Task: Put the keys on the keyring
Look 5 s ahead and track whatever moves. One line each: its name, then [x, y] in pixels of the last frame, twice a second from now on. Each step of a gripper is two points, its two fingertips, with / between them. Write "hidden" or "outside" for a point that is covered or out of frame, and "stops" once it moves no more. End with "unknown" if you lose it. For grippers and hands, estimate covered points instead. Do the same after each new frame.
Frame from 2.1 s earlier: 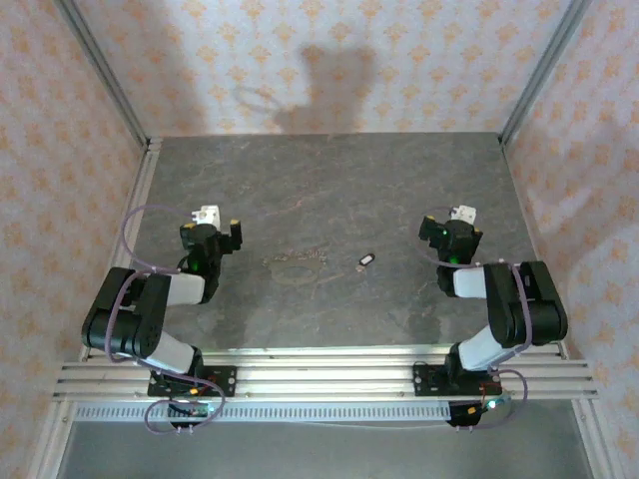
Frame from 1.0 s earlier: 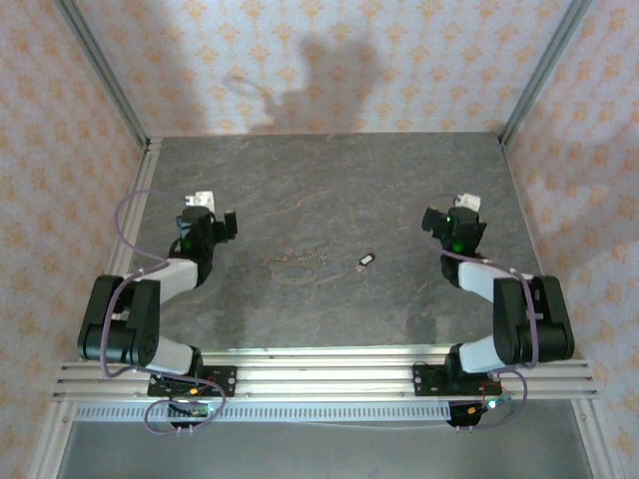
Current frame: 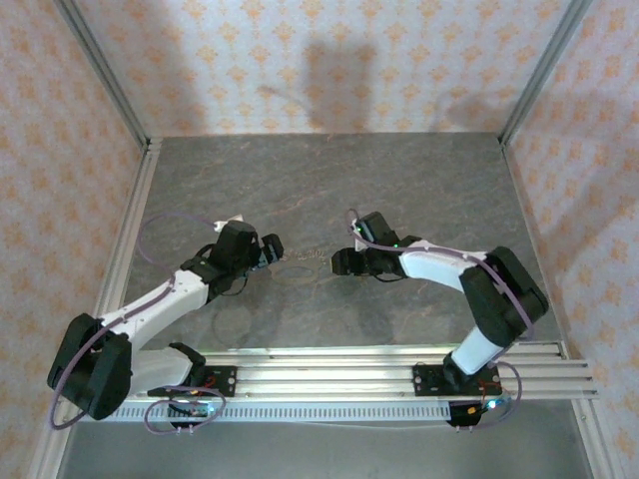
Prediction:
robot's left gripper: [245, 256]/[275, 244] [252, 244]/[282, 232] stops
robot's right gripper: [335, 266]/[352, 265] [323, 266]/[337, 265] [321, 263]/[330, 262] [318, 263]/[326, 262] stops

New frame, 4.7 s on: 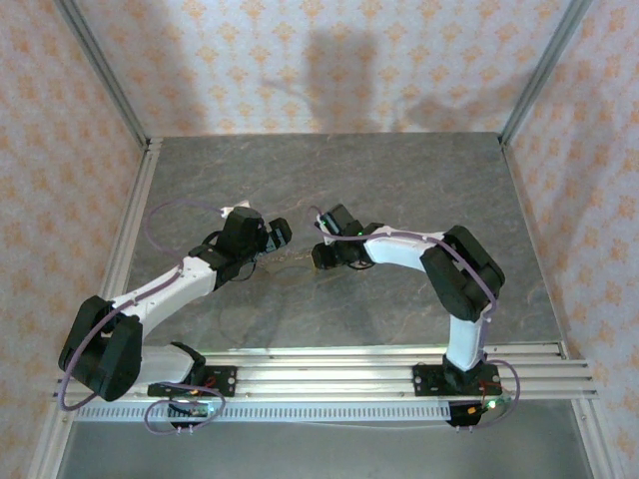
metal plate with keyrings: [293, 267] [293, 267] [293, 267] [293, 267] [293, 267] [293, 267] [293, 267] [296, 261] [306, 245] [316, 228] [318, 220]
robot's left gripper: [254, 241]/[284, 228] [254, 242]/[284, 229] [254, 242]/[284, 229] [254, 242]/[284, 230] [255, 243]/[284, 230] [255, 242]/[284, 229] [255, 242]/[284, 229] [255, 242]/[284, 229] [255, 242]/[285, 230] [249, 234]/[280, 220] [259, 205]/[283, 198]
robot's right gripper: [317, 259]/[325, 257] [318, 261]/[324, 259] [318, 261]/[324, 259] [318, 260]/[325, 258] [318, 258]/[325, 256] [318, 257]/[325, 255] [318, 257]/[324, 255] [318, 258]/[324, 256] [320, 259]/[323, 258] [320, 242]/[320, 242] [326, 204]/[326, 204]

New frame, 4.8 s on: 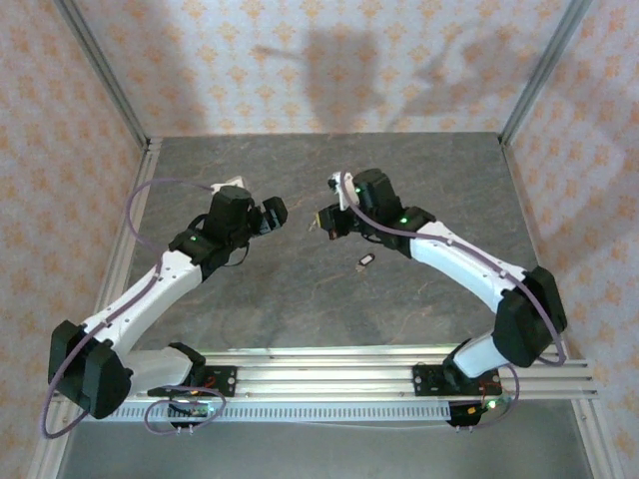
metal plate with keyrings: [321, 219] [313, 221] [304, 224] [304, 223] [309, 230] [320, 236] [332, 233] [327, 233] [319, 231] [321, 223] [330, 211]
robot's left gripper: [249, 217]/[279, 206] [284, 183]/[297, 181] [310, 182]/[319, 182] [312, 188]/[320, 188] [318, 193]/[320, 193] [319, 196]/[323, 197] [324, 202]/[324, 202] [327, 208]/[327, 208] [321, 200]/[321, 200] [317, 192]/[317, 192] [328, 187]/[328, 187]
robot's right gripper: [319, 216]/[319, 216] [331, 195]/[331, 195] [325, 199]/[325, 199] [322, 197]/[322, 197] [325, 197]/[325, 197] [325, 195]/[325, 195] [328, 201]/[328, 201] [354, 186]/[364, 189] [324, 211]/[332, 214] [351, 193]/[358, 196] [348, 181]/[353, 182]

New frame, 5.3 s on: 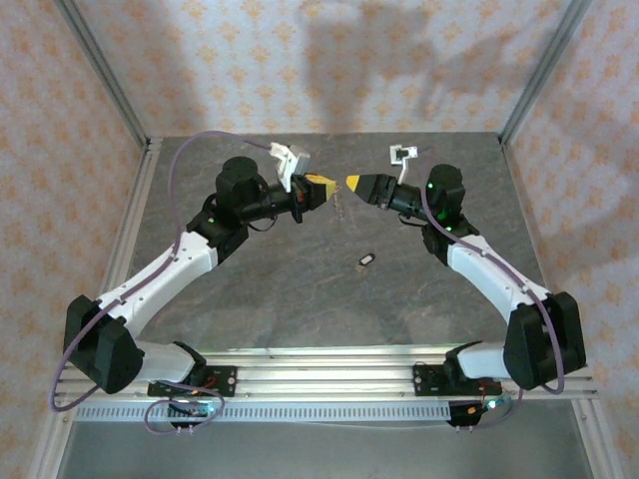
metal plate with keyrings: [338, 204] [343, 216] [338, 221] [336, 220] [337, 218] [337, 214] [335, 210] [337, 197] [332, 197] stops
robot's left gripper: [334, 183]/[334, 184] [336, 187]/[336, 187] [337, 188]/[337, 188] [336, 186]/[336, 186] [335, 184]/[335, 184] [335, 183]/[335, 183] [322, 172]/[329, 176] [299, 164]/[311, 163] [314, 161]/[320, 161] [322, 164]/[326, 164] [327, 163]/[330, 163]
robot's right gripper: [348, 180]/[353, 180] [348, 178]/[351, 177] [342, 184]/[344, 183] [341, 185]/[342, 184] [340, 188]/[341, 187] [340, 188]/[340, 188] [343, 179]/[343, 179] [344, 170]/[344, 170] [340, 166]/[340, 166] stops

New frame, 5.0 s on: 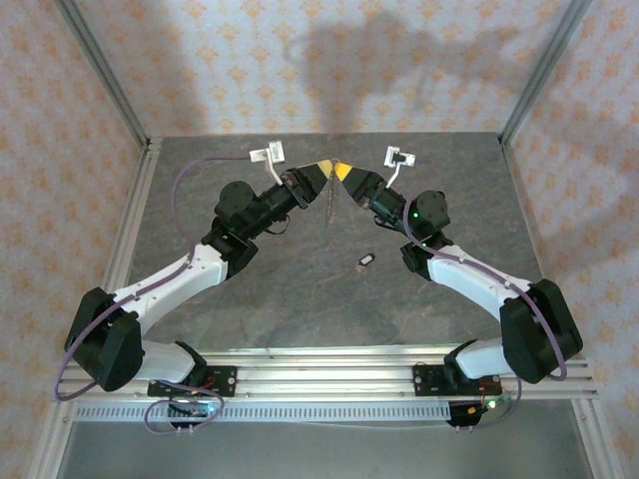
metal plate with keyrings: [330, 197] [332, 196] [332, 196] [331, 196] [342, 198] [350, 205] [349, 210] [354, 209] [352, 201] [341, 192] [338, 188]
robot's left gripper: [327, 163]/[330, 163] [328, 165]/[332, 165] [330, 165]/[332, 165] [332, 163]/[333, 163] [336, 167]/[336, 167] [341, 164]/[341, 164] [348, 176]/[348, 176] [349, 174]/[349, 174] [331, 158]/[341, 163] [317, 152]/[324, 151] [330, 151]/[336, 151]
robot's right gripper: [337, 167]/[337, 167] [336, 167]/[336, 167] [336, 167]/[336, 167] [337, 167]/[337, 167] [355, 166]/[358, 167] [372, 164]/[377, 164] [358, 176]/[360, 175] [352, 178]/[353, 177] [357, 169]/[357, 169] [355, 157]/[355, 157] [351, 156]/[351, 156]

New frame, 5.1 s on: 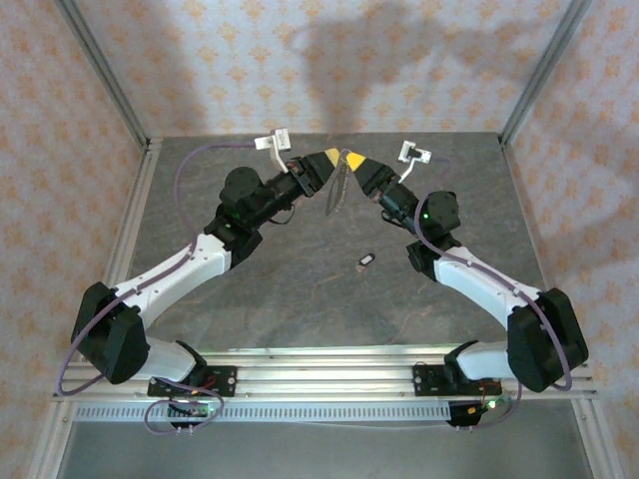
metal plate with keyrings: [337, 188] [339, 183] [342, 189] [340, 195] [342, 196] [352, 198] [357, 208] [347, 203] [346, 194] [342, 189] [345, 186]
robot's left gripper: [331, 152]/[336, 151] [337, 155]/[342, 154] [341, 155]/[341, 155] [342, 159]/[342, 159] [347, 158]/[348, 158] [352, 173]/[352, 173] [352, 173]/[353, 173] [334, 159]/[343, 162] [329, 153]/[335, 152] [336, 154]/[341, 153] [343, 156]/[346, 155]
robot's right gripper: [350, 156]/[350, 156] [348, 156]/[348, 156] [347, 157]/[348, 157] [380, 150]/[384, 153] [374, 163]/[379, 164] [363, 171]/[366, 170] [357, 173]/[357, 173] [361, 169]/[361, 169] [358, 157]/[358, 157] stops

